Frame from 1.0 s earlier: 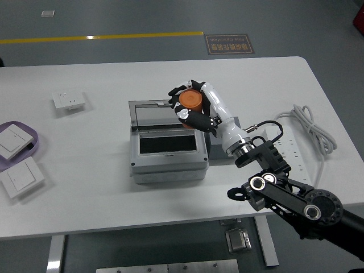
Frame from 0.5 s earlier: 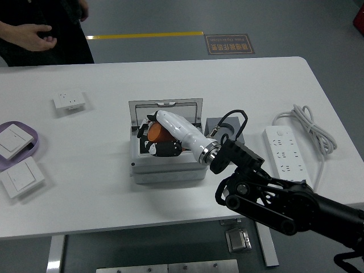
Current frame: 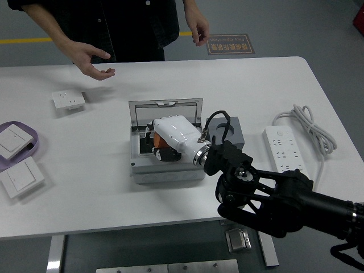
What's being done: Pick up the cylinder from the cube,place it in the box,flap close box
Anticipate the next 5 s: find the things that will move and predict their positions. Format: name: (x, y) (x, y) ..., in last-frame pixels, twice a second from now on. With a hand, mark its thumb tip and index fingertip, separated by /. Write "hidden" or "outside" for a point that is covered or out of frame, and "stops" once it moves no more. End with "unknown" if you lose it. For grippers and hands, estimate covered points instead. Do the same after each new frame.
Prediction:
transparent hinged box lid: (166, 113) (166, 113) (166, 113) (166, 113) (166, 113) (166, 114) (167, 134) (167, 141) stops
white and black robot hand: (152, 150)/(147, 135) (151, 150)/(141, 135) (135, 149)/(140, 130) (131, 127)/(138, 102) (141, 102)/(150, 82) (149, 111)/(157, 94) (140, 146)/(144, 121) (153, 133)/(159, 112) (214, 91)/(218, 78) (264, 70)/(265, 64) (292, 61)/(293, 56)
human hand on the left: (110, 56)/(114, 73) (141, 97)/(123, 125) (148, 101)/(130, 130) (149, 98)/(130, 130) (150, 97)/(130, 130) (152, 100)/(130, 130) (149, 108)/(128, 133) (122, 73)/(111, 92) outside outside outside
human hand on the right: (196, 42)/(199, 45) (190, 100)/(209, 120) (189, 100)/(204, 125) (189, 99)/(205, 123) (189, 98)/(204, 125) (190, 98)/(204, 125) (191, 106)/(208, 125) (182, 78)/(189, 86) (73, 61)/(84, 66) outside outside

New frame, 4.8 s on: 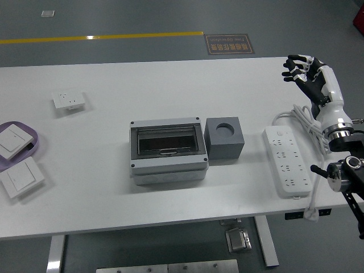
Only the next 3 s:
white and black robot hand: (288, 61)/(288, 57) (299, 61)/(302, 54) (316, 53)/(321, 47) (327, 49)/(332, 43) (328, 49)/(334, 43) (326, 49)/(332, 44) (324, 49)/(330, 44)

